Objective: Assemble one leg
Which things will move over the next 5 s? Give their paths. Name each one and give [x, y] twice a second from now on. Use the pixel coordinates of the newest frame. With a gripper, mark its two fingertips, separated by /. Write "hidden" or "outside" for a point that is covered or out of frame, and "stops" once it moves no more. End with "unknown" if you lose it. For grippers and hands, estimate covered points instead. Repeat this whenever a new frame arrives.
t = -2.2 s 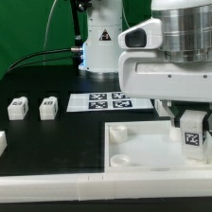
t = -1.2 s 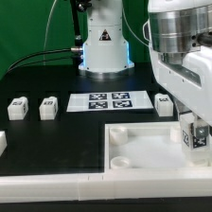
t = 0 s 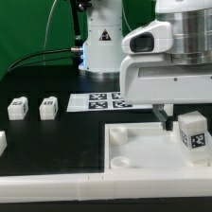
gripper: [173, 130]/outside [173, 133]/outside [185, 131]/[206, 129] [185, 130]/[206, 130] [189, 128]/[206, 133] [197, 126]/[206, 134] [193, 124]/[210, 139] [183, 125]/outside [177, 130]/outside [176, 133]/outside [187, 132]/[208, 130]

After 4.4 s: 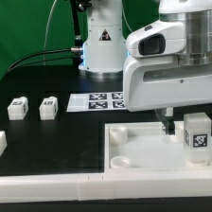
gripper: [175, 133]/outside [187, 132]/[208, 130] [187, 131]/[208, 131] [188, 129]/[207, 134] [193, 128]/[204, 135] [194, 126]/[205, 139] [185, 125]/outside [177, 130]/outside [174, 133]/outside [187, 132]/[208, 131] [187, 132]/[208, 132]

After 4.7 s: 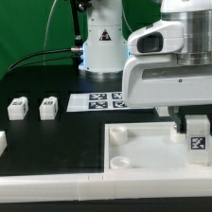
gripper: [187, 132]/[208, 131] [186, 131]/[207, 133] [189, 129]/[203, 136] [194, 128]/[202, 136] [189, 124]/[209, 141] [182, 125]/outside [174, 132]/outside [173, 136]/outside [185, 134]/[205, 132] [185, 133]/[206, 134] [189, 130]/[207, 135]

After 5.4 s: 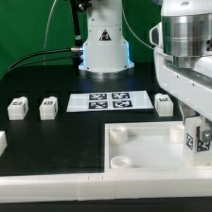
gripper: [193, 129]/[204, 137] [196, 129]/[200, 138] [194, 125]/[204, 144] [186, 126]/[210, 143] [178, 130]/outside [177, 133]/outside [180, 135]/outside [189, 135]/[210, 135] [189, 133]/[208, 137] [191, 131]/[205, 138] [198, 131]/[201, 140]

